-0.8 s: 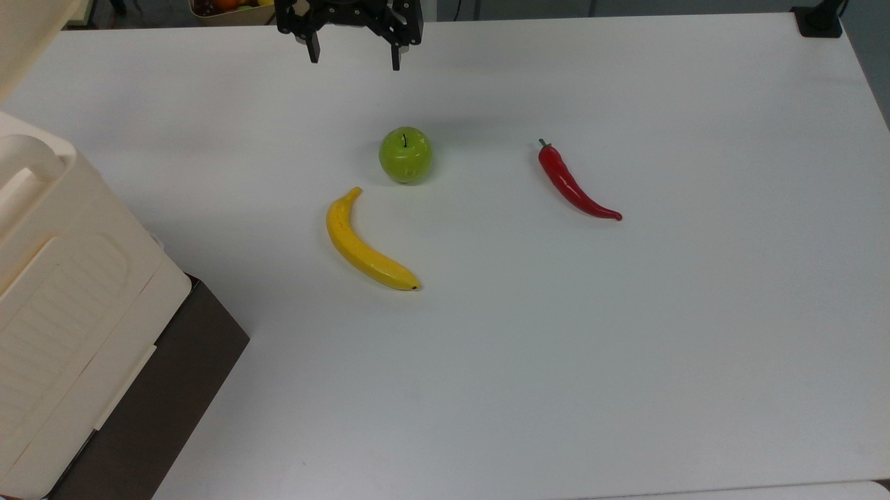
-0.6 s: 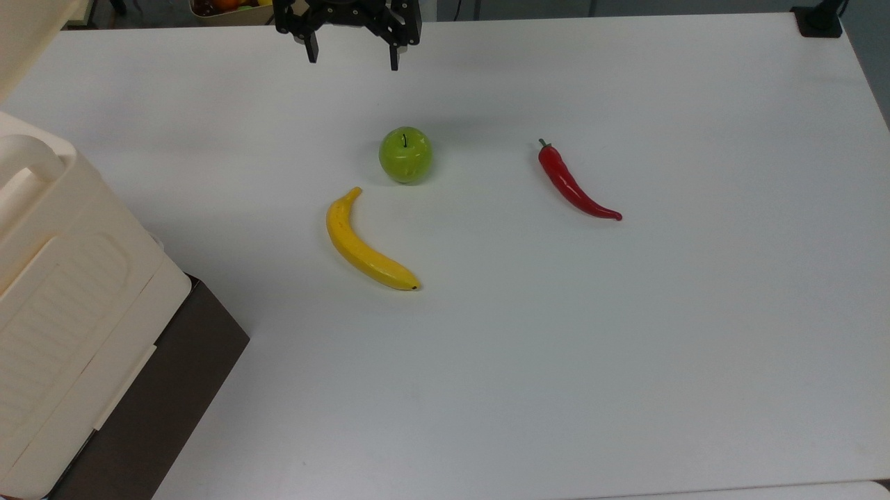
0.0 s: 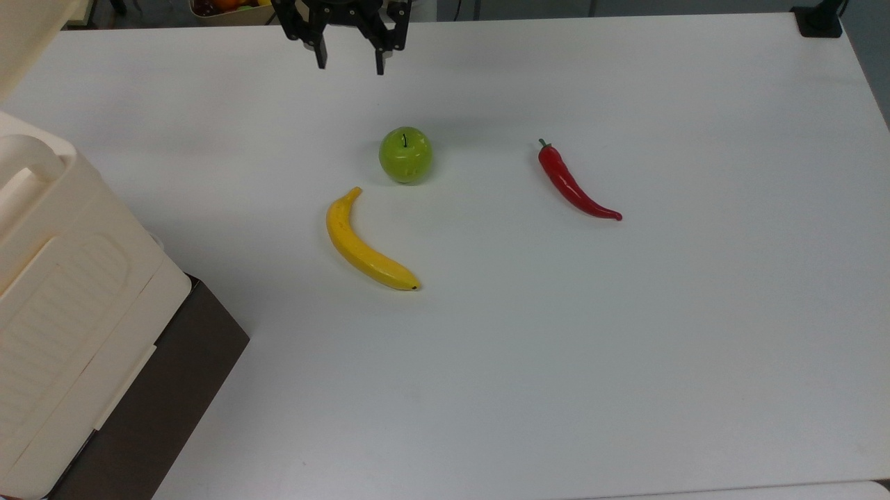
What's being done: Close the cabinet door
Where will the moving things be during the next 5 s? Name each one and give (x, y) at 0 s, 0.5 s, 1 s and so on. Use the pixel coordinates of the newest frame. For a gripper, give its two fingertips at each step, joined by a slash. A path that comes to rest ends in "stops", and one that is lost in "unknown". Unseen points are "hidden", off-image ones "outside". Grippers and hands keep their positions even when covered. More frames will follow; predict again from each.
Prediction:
cream plastic cabinet door: (17, 28) (17, 28) (17, 28) (17, 28) (17, 28) (17, 28) (17, 28) (56, 42) (76, 85) (75, 151) (53, 178)
gripper: (326, 63)/(380, 69) (347, 68)/(347, 68) (262, 35)/(262, 35) outside outside outside outside outside (73, 41)/(74, 41) (77, 126)/(78, 126) (40, 140)/(41, 140)

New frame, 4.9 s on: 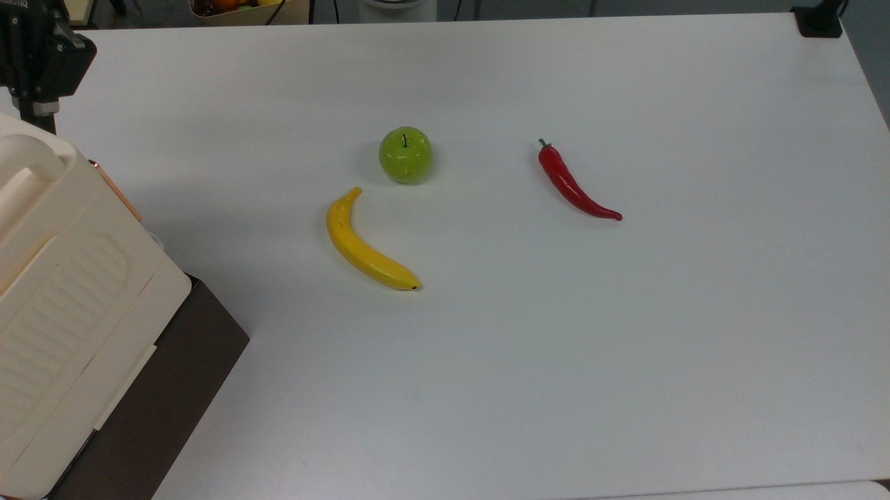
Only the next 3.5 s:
gripper: (41, 139)/(41, 139) (32, 144)/(33, 145) (38, 148)/(39, 148) (182, 148)/(183, 149) (324, 114)/(325, 114) (392, 80)/(392, 80) (375, 39)/(384, 39) (338, 32)/(408, 34)

